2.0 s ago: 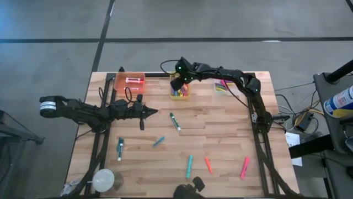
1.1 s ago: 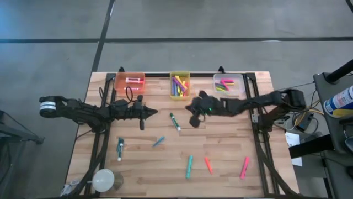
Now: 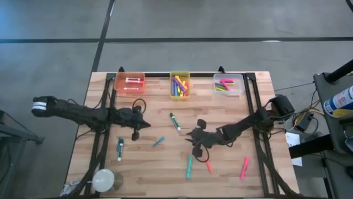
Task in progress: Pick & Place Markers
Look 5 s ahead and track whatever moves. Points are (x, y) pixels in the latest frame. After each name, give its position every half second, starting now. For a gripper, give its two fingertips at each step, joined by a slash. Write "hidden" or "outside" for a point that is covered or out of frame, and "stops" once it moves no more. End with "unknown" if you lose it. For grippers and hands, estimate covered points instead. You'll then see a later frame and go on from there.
green and white dry-erase marker: (120, 150) (120, 150) (120, 150) (117, 151) (115, 152) (120, 150) (142, 146) (158, 142) (161, 139) (161, 138) (163, 135)
robot's left gripper: (151, 126)/(151, 126) (135, 131)/(136, 134) (122, 137)/(124, 140) (119, 140)/(121, 143) (119, 143)/(121, 145) (125, 143)/(126, 145) (150, 141)/(151, 143) (158, 142)/(158, 144) (160, 135)/(160, 137) (160, 135)/(160, 137) (161, 129)/(161, 133)
robot's right gripper: (186, 139)/(186, 135) (183, 140)/(184, 135) (183, 140)/(184, 135) (184, 140)/(184, 135) (184, 140)/(184, 135) (184, 140)/(184, 135) (183, 139)/(184, 135) (173, 144)/(173, 138) (160, 146)/(161, 138) (158, 143)/(158, 139) (162, 137)/(163, 135)

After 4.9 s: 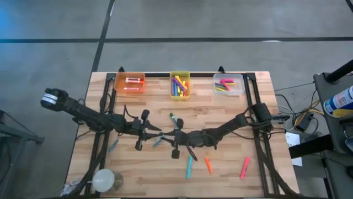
green and white dry-erase marker: (162, 135) (164, 134) (163, 134) (162, 129) hidden hidden hidden hidden (130, 87) stops
robot's left gripper: (161, 130)/(161, 134) (162, 132)/(161, 136) (164, 134)/(163, 138) (165, 126)/(165, 129) (141, 92)/(142, 93) (132, 86)/(133, 87) (129, 83)/(132, 86) (128, 91)/(130, 93) (121, 125)/(121, 125) (119, 135)/(121, 137) (117, 138)/(119, 141)
robot's right gripper: (161, 138)/(161, 136) (163, 135)/(164, 132) (161, 135)/(161, 132) (164, 134)/(165, 129) (172, 132)/(173, 128) (173, 131)/(173, 130) (173, 131)/(173, 131) (173, 135)/(173, 135) (180, 149)/(180, 148) stops

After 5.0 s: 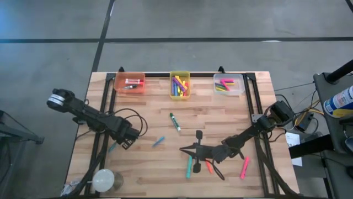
slim blue highlighter: (114, 145) (114, 146) (120, 142) hidden (168, 131) (169, 128) (169, 128) (169, 128) (169, 127) hidden hidden
robot's left gripper: (117, 138)/(119, 141) (116, 141)/(118, 143) (125, 137)/(126, 138) (154, 132)/(154, 133) (168, 129)/(168, 130) (168, 126)/(168, 126) (168, 125)/(168, 126) (169, 125)/(168, 126) (168, 124)/(168, 125) (167, 119)/(167, 121) (165, 117)/(165, 119)
robot's right gripper: (180, 149)/(180, 149) (180, 149)/(180, 149) (180, 149)/(180, 149) (180, 149)/(180, 149) (181, 135)/(181, 135) (174, 131)/(174, 131) (171, 135)/(171, 129) (168, 132)/(169, 127) (168, 128)/(168, 126) (174, 123)/(174, 122) (214, 88)/(215, 87)

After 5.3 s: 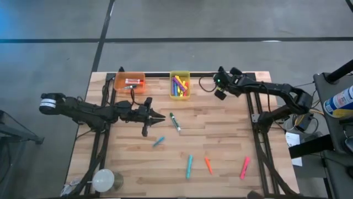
robot's left gripper: (165, 117)/(165, 119) (165, 117)/(165, 119) (164, 118)/(164, 120) (159, 121)/(159, 121) stops
robot's right gripper: (223, 82)/(224, 81) (225, 83)/(228, 81) (230, 89)/(230, 89) (220, 120)/(220, 120) (216, 153)/(219, 151) (207, 162)/(210, 158) (207, 159)/(208, 158) (209, 137)/(209, 136) (218, 89)/(219, 89) (224, 82)/(225, 81) (228, 84)/(230, 82)

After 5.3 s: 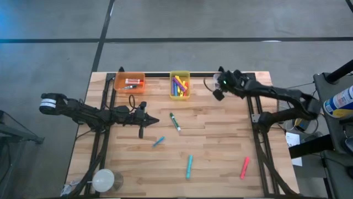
thick teal highlighter: (189, 166) (189, 166) (189, 166) (189, 166) (189, 166) (188, 167) (186, 168) (185, 166) (175, 136) (169, 87) (179, 83)
robot's left gripper: (159, 121)/(159, 121) (160, 123)/(160, 123) (159, 129)/(159, 133) (172, 144)/(171, 149) (182, 158)/(179, 162) (190, 166)/(186, 169) (190, 167)/(187, 171) (182, 161)/(180, 164) (173, 134)/(172, 136) (165, 91)/(166, 92) (177, 86)/(179, 87)
robot's right gripper: (222, 83)/(222, 82) (212, 87)/(212, 87) (209, 89)/(209, 89) (209, 91)/(209, 91) stops

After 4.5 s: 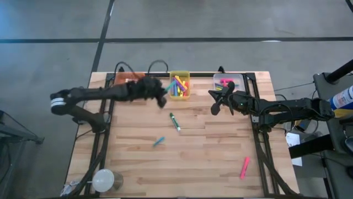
thick teal highlighter: (169, 87) (179, 83) (177, 84) (174, 88) stops
slim blue highlighter: (159, 142) (159, 142) (159, 142) (159, 142) (159, 142) (159, 142) (159, 141) (159, 141) (161, 136) (167, 128) (172, 103)
robot's left gripper: (165, 91)/(166, 92) (177, 86)/(179, 87) (174, 86)/(176, 88) (172, 82)/(174, 84) (164, 103)/(165, 105) (157, 130)/(158, 134) (156, 140)/(157, 144) (155, 140)/(155, 143) (155, 134)/(156, 135) (167, 128)/(167, 129) (171, 104)/(171, 104)
robot's right gripper: (209, 91)/(209, 91) (209, 92)/(209, 92) (209, 92)/(209, 92) (209, 92)/(209, 92) (209, 92)/(209, 92) (209, 92)/(209, 92) (209, 92)/(209, 92) (209, 92)/(209, 92) (209, 93)/(209, 93) (206, 94)/(206, 94) (197, 94)/(198, 94)

